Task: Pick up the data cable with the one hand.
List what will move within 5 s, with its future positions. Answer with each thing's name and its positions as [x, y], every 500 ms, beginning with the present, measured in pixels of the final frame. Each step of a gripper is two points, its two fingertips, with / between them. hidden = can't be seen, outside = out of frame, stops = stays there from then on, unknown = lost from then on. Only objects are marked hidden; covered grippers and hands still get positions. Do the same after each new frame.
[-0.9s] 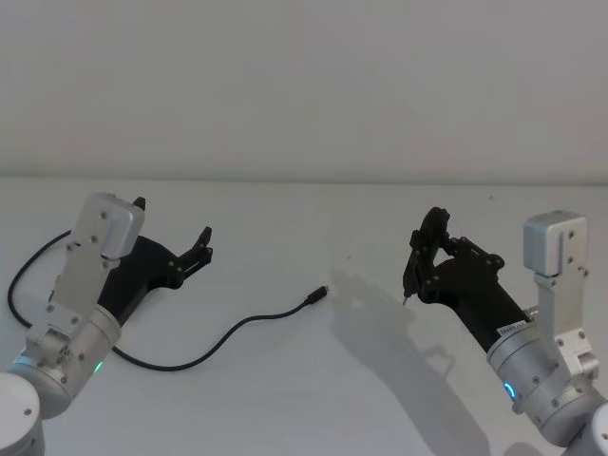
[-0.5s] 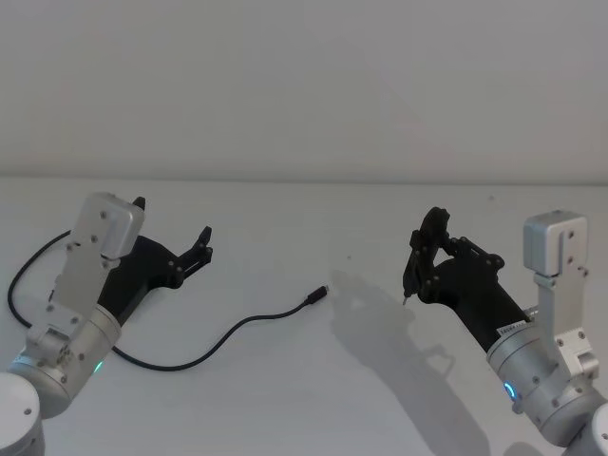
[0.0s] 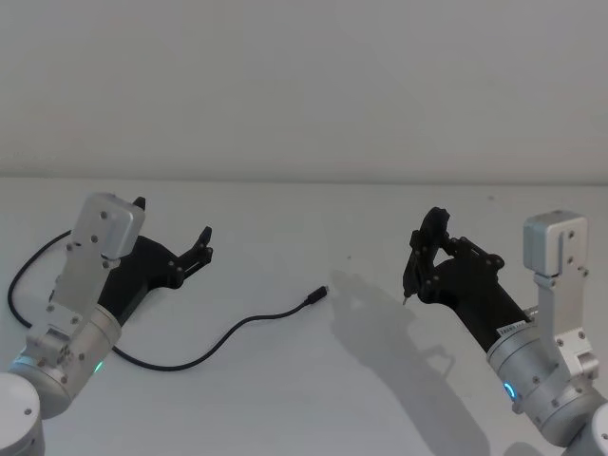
black screwdriver: [424, 250] [424, 250] [424, 250] [424, 250] [424, 250] [424, 250] [424, 249] [424, 246] [425, 245] [414, 240] [397, 237]
robot's left gripper: [143, 196]/[206, 226] [144, 196]/[206, 226] [170, 174]/[229, 209] [212, 180]/[261, 223] [241, 230]/[279, 278] [237, 255]/[273, 303] [236, 268]/[273, 313] [241, 285]/[277, 329] [247, 298]/[272, 327] [253, 309]/[261, 319] [254, 313]/[257, 316]
robot's right gripper: [416, 230]/[434, 225] [416, 230]/[434, 225] [416, 230]/[434, 225] [416, 230]/[434, 225] [416, 230]/[434, 225] [416, 230]/[434, 225] [416, 230]/[434, 225] [416, 230]/[434, 225] [416, 230]/[434, 225] [414, 228]/[431, 223] [375, 224]/[392, 218]

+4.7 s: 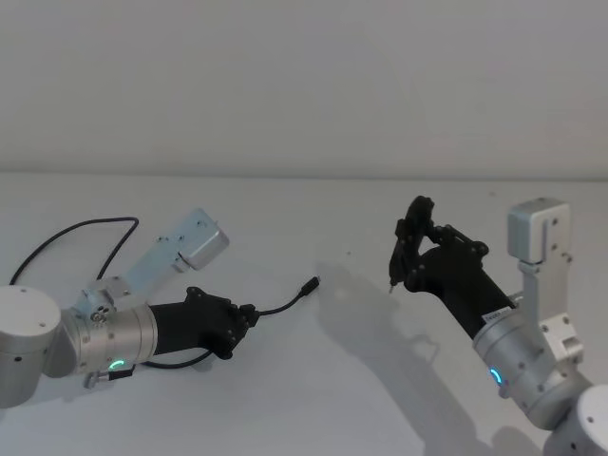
black screwdriver: [409, 238] [388, 237] [366, 235] [350, 231] [339, 226] [329, 224] [324, 225] [326, 223] [325, 221] stops
robot's right gripper: [401, 224]/[418, 218] [362, 230]/[378, 223] [346, 225]/[362, 219] [339, 208]/[354, 202] [328, 206]/[343, 200] [316, 203]/[331, 197] [312, 207]/[326, 200] stops

